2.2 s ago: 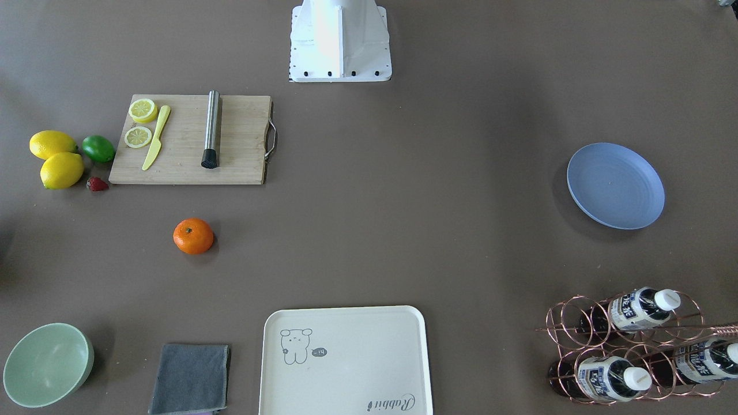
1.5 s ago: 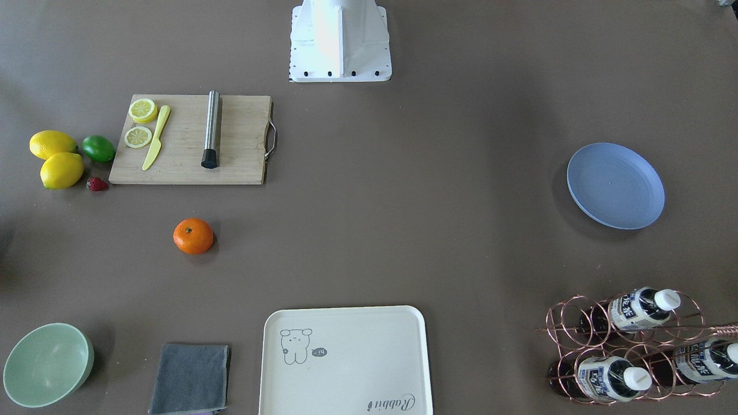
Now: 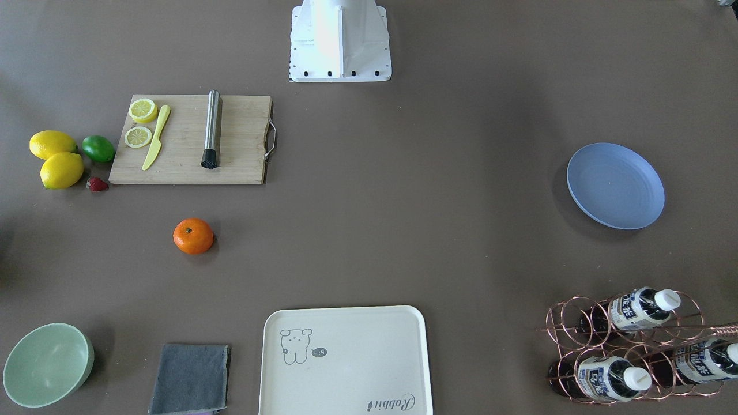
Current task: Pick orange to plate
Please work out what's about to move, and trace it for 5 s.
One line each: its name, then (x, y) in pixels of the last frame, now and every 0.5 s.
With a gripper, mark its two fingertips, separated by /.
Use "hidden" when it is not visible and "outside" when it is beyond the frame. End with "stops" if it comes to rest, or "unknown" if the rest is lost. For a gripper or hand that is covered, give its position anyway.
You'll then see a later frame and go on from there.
robot's left gripper: outside outside outside outside outside outside outside outside outside (712, 195)/(674, 184) (685, 205)/(649, 195)

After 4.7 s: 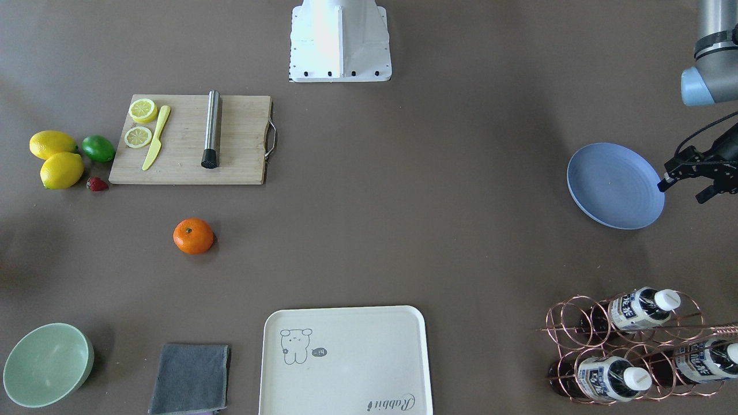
blue plate: (616, 186) (616, 186) (616, 186) (616, 186) (603, 183) (592, 181) (577, 180) (559, 178) (491, 181) (408, 185) (345, 187)
robot's left gripper: (697, 200)/(661, 189) (678, 207)/(642, 197) (672, 203)/(637, 193) (661, 200)/(628, 191) (642, 194)/(628, 190) (637, 190)/(633, 188) (636, 184)/(635, 183) (613, 181)/(612, 180) (526, 188)/(525, 187) (428, 191)/(426, 191) (389, 177)/(387, 177)
robot's right gripper: outside outside outside outside (7, 195)/outside (10, 195)/outside (19, 198)/outside (72, 205)/(19, 206) (123, 204)/(70, 207) (152, 205)/(101, 207) (168, 204)/(118, 206)

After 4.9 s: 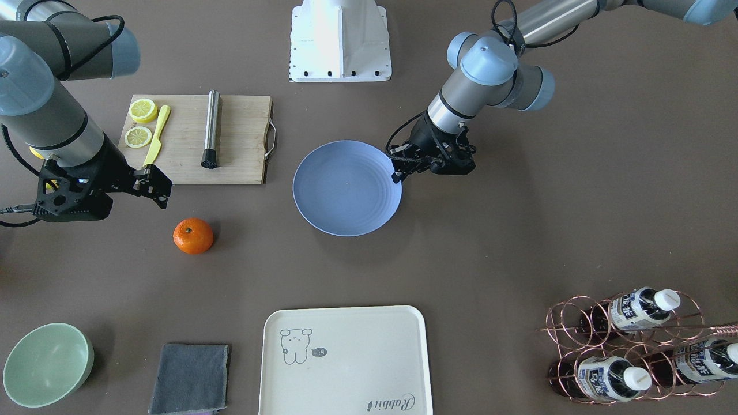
blue plate: (347, 188) (340, 186) (333, 185) stops
orange: (194, 236) (194, 236) (194, 236) (194, 236) (194, 236) (194, 236) (196, 237) (228, 226) (263, 212) (299, 198) (314, 191)
robot's left gripper: (396, 181)/(394, 181) (376, 169)/(375, 169) (391, 180)/(377, 180) (414, 187)/(380, 188) (417, 190)/(383, 190) (417, 190)/(383, 191) (417, 191)/(384, 192) (419, 194)/(385, 195) (444, 213)/(405, 208) (494, 237)/(451, 232) (544, 222)/(501, 212)
robot's right gripper: (164, 205)/(114, 207) (172, 202)/(123, 204) (174, 202)/(125, 204) (192, 216)/(146, 219) (215, 226)/(173, 229) (219, 229)/(177, 231) (220, 237)/(177, 239) (218, 241)/(183, 243) (245, 234)/(208, 237) (316, 203)/(281, 205) (346, 180)/(313, 183)

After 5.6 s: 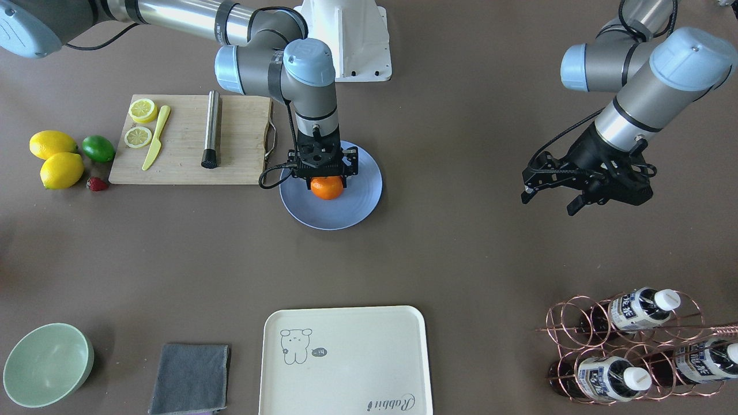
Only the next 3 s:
robot's left gripper: (567, 212)/(525, 200) (604, 210)/(558, 197) (713, 183)/(656, 172) outside outside outside outside
robot's right gripper: (344, 186)/(312, 188) (354, 187)/(313, 189) (310, 164)/(261, 164) (146, 170)/(88, 173) outside outside outside

